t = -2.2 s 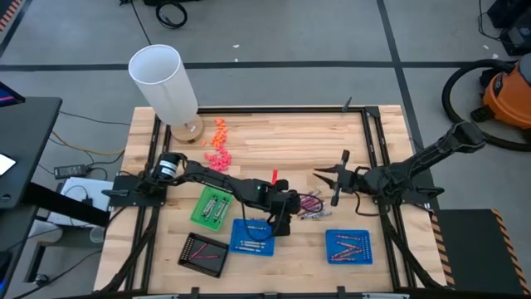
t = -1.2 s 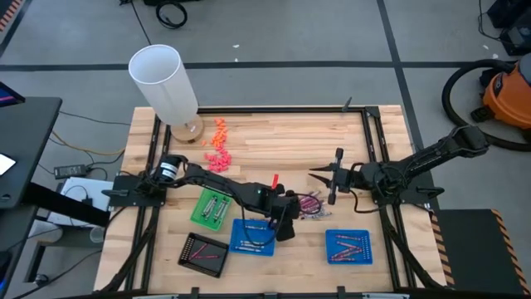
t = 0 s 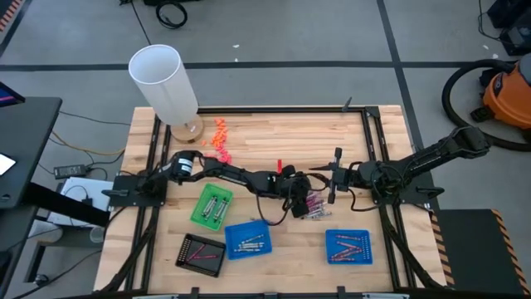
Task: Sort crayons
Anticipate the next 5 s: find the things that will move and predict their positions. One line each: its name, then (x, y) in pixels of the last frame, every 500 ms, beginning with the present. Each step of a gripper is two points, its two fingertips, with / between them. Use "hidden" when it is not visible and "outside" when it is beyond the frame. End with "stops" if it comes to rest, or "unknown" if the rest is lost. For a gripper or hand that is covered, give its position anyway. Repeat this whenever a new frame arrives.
magenta crayon: (304, 199) (304, 199) hidden hidden hidden hidden hidden hidden hidden (206, 253) (206, 253)
robot's left gripper: (304, 186)/(307, 195) (303, 188)/(306, 196) (296, 188)/(298, 195) (291, 191)/(291, 191) (274, 198)/(274, 198) (248, 232)/(248, 232) (208, 261)/(209, 261) (202, 260)/(203, 264) (231, 227)/(233, 231) (247, 201)/(249, 206) (258, 209)/(259, 218)

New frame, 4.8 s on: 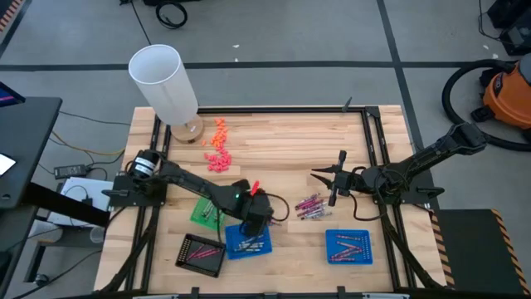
robot's left gripper: (252, 203)/(255, 212) (266, 214)/(267, 223) (277, 212)/(277, 221) (286, 211)/(286, 220) (283, 217)/(282, 226) (285, 214)/(284, 223) (289, 211)/(283, 217) (283, 193)/(280, 201) (281, 197)/(278, 204) (281, 195)/(278, 202) (271, 191)/(270, 197)
robot's right gripper: (311, 173)/(311, 170) (311, 173)/(311, 170) (310, 174)/(311, 171) (310, 174)/(311, 171) (311, 174)/(311, 171) (311, 174)/(311, 171) (311, 174)/(311, 171) (313, 189)/(313, 185) (320, 196)/(320, 193) stops

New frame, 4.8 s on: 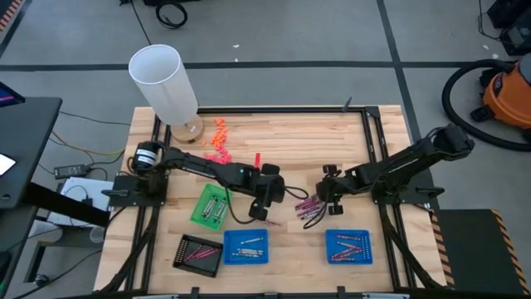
pale crayon: (311, 198) (311, 198) (311, 197) (304, 188) (300, 188) (297, 188) (297, 188) hidden hidden hidden hidden
robot's left gripper: (276, 193)/(274, 199) (271, 189)/(271, 195) (278, 185)/(278, 195) (285, 181)/(286, 192) (291, 180)/(292, 192) (291, 183)/(292, 188) (283, 188)/(283, 189) (261, 215)/(261, 217) (242, 245)/(243, 247) (243, 244)/(244, 248) (250, 235)/(254, 243)
robot's right gripper: (319, 196)/(319, 190) (317, 195)/(317, 190) (316, 191)/(316, 190) (309, 189)/(309, 187) (304, 188)/(304, 187) (302, 189)/(302, 188) (304, 193)/(303, 189) (304, 194)/(304, 189) (300, 191)/(300, 185) stops

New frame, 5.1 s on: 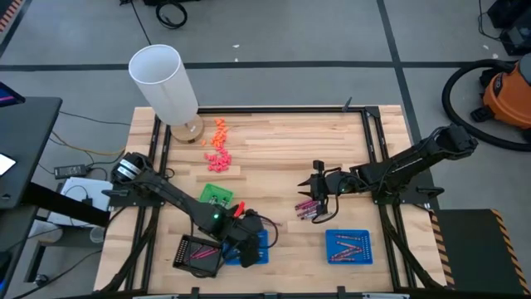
gray crayon: (320, 215) (320, 215) (320, 215) (320, 215) (320, 215) (322, 218) (323, 221) (326, 225) (329, 230) (331, 233) (331, 233)
robot's left gripper: (254, 233)/(257, 242) (272, 233)/(273, 243) (276, 219)/(278, 229) (282, 217)/(282, 226) (281, 214)/(280, 223) (287, 205)/(287, 215) (287, 205)/(288, 215) (287, 205)/(288, 215) (287, 205)/(288, 214) (286, 200)/(288, 212) (288, 194)/(291, 209)
robot's right gripper: (298, 192)/(298, 186) (299, 198)/(298, 192) (303, 203)/(301, 197) (307, 202)/(306, 197) (310, 204)/(309, 198) (309, 201)/(308, 194) (310, 201)/(309, 194) (309, 198)/(309, 193) (310, 193)/(310, 192) (307, 196)/(307, 195) (304, 200)/(304, 199)

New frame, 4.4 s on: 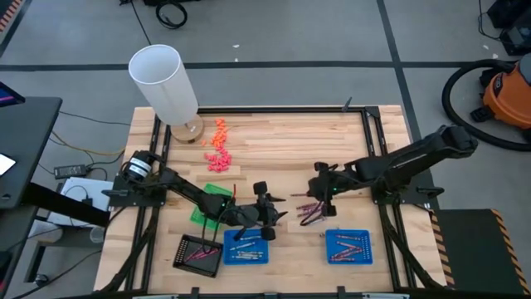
magenta crayon: (302, 195) (299, 196) (297, 197) (295, 199) (280, 199) hidden hidden hidden (196, 257) (197, 260) (197, 266)
robot's left gripper: (286, 201)/(288, 211) (287, 196)/(290, 210) (291, 194)/(293, 204) (293, 197)/(293, 198) (274, 202)/(274, 203) (227, 245)/(228, 246) (192, 261)/(194, 262) (193, 248)/(195, 249) (199, 255)/(200, 256) (198, 252)/(201, 254) (211, 248)/(215, 252)
robot's right gripper: (308, 195)/(308, 194) (304, 200)/(304, 199) (301, 201)/(300, 200) (300, 201)/(300, 199) (303, 204)/(302, 197) (299, 201)/(299, 194) stops

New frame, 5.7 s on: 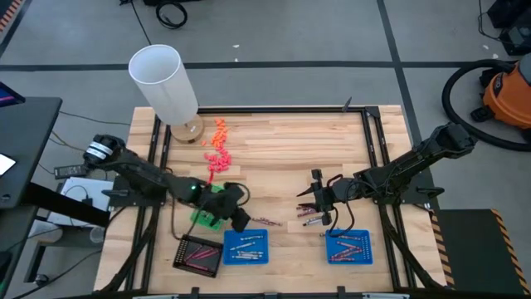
robot's left gripper: (246, 215)/(250, 219) (267, 207)/(270, 213) (282, 208)/(284, 215) (285, 216)/(286, 224) (286, 218)/(286, 226) (286, 211)/(286, 219) (299, 199)/(300, 207) (302, 202)/(303, 210) (298, 204)/(299, 210) (296, 205)/(296, 205) (282, 196)/(282, 196)
robot's right gripper: (298, 204)/(297, 197) (299, 205)/(297, 197) (307, 192)/(307, 185) (311, 189)/(311, 182) (312, 190)/(311, 183) (311, 190)/(311, 183) (316, 186)/(316, 179) stops

